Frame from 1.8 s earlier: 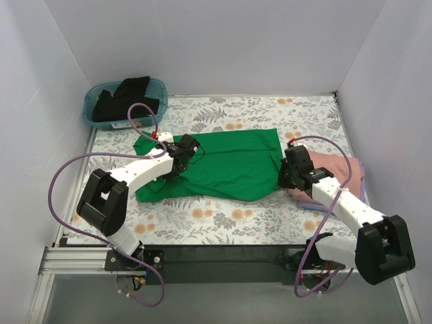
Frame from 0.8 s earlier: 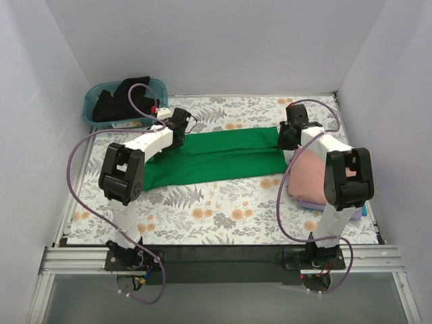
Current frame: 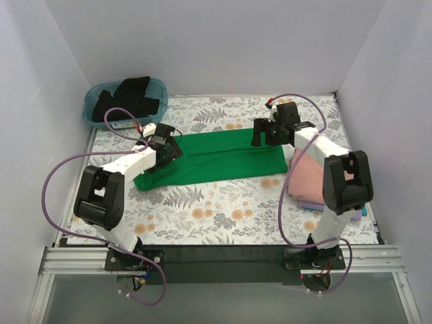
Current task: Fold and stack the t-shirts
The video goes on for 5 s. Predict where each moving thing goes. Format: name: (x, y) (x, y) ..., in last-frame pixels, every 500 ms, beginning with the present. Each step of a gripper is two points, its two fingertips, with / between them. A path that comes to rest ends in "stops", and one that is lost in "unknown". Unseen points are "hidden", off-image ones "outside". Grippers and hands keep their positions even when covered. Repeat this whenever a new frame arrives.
green t-shirt: (212, 157) (213, 159) (222, 169) (221, 169) (220, 169) (220, 169) (220, 169) (220, 169) (220, 169) (220, 162) (220, 152)
robot's left gripper: (164, 169)/(173, 150) (168, 164)/(175, 146) (198, 142)/(208, 125) (220, 122)/(229, 105) (221, 122)/(230, 105) (215, 158)/(227, 139) (187, 225)/(198, 205) (193, 229)/(196, 224) (194, 227)/(194, 227) (201, 205)/(201, 205) (201, 170)/(201, 170)
robot's right gripper: (253, 143)/(271, 141) (249, 151)/(268, 149) (240, 196)/(260, 195) (212, 228)/(231, 221) (215, 228)/(234, 218) (237, 217)/(255, 211) (241, 226)/(261, 220) (244, 232)/(258, 229) (247, 232)/(247, 232) (244, 208)/(244, 208) (245, 170)/(245, 170)

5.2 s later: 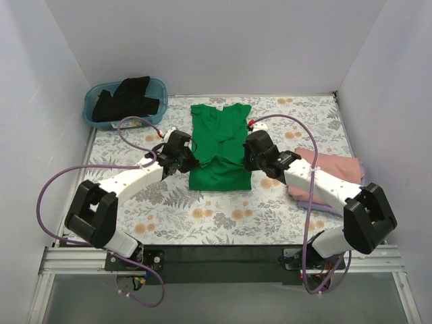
green t-shirt: (220, 148) (221, 144) (221, 142) (221, 142) (221, 142) (221, 143) (219, 157) (217, 176) (217, 166) (214, 158) (210, 156)
robot's left gripper: (201, 162)/(201, 162) (201, 144)/(201, 144) (198, 150)/(204, 131) (189, 182)/(195, 161) (196, 179)/(198, 170) (199, 174)/(199, 174) (194, 198)/(194, 198) (191, 210)/(191, 210) (192, 173)/(192, 173) (187, 141)/(187, 141) (193, 133)/(193, 133)
robot's right gripper: (246, 161)/(246, 161) (246, 144)/(246, 144) (234, 136)/(253, 135) (243, 172)/(261, 171) (247, 178)/(256, 179) (246, 176)/(249, 176) (249, 203)/(249, 203) (247, 220)/(247, 220) (249, 174)/(249, 174) (255, 137)/(255, 137) (240, 139)/(242, 139)

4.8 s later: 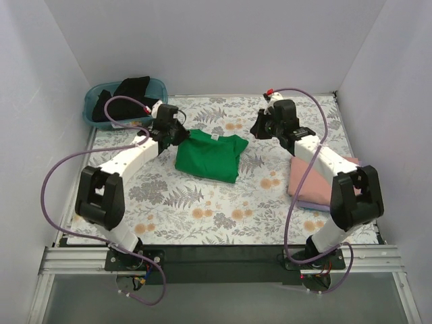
green t-shirt: (210, 156) (210, 156) (210, 156) (209, 157) (209, 154) (212, 148) (212, 148) (211, 148) (210, 149) (232, 170) (270, 171)
robot's left gripper: (190, 132)/(190, 132) (191, 140)/(191, 140) (191, 142)/(191, 142) (191, 142)/(191, 142) (189, 131)/(189, 131) (195, 123)/(196, 117) (187, 133)/(193, 113) (168, 170)/(171, 149) (164, 177)/(167, 155) (163, 174)/(165, 152) (162, 174)/(164, 152)
robot's right gripper: (251, 130)/(251, 130) (233, 137)/(237, 137) (228, 146)/(233, 145) (227, 152)/(227, 152) (232, 137)/(232, 137) (238, 132)/(242, 132) (236, 134)/(255, 132) (228, 154)/(245, 153) (229, 154)/(230, 154) (262, 176)/(262, 176) (293, 168)/(293, 168)

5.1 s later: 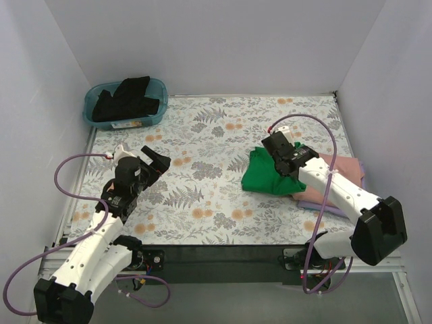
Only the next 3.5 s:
green t-shirt: (275, 171) (296, 167) (307, 165) (314, 165) (318, 173) (322, 174) stops
robot's right gripper: (293, 168)/(293, 168) (305, 156)/(306, 156) (321, 152)/(321, 152) (338, 156)/(338, 156) (338, 174)/(361, 168) (308, 156)/(334, 159) (262, 188)/(280, 186) unknown

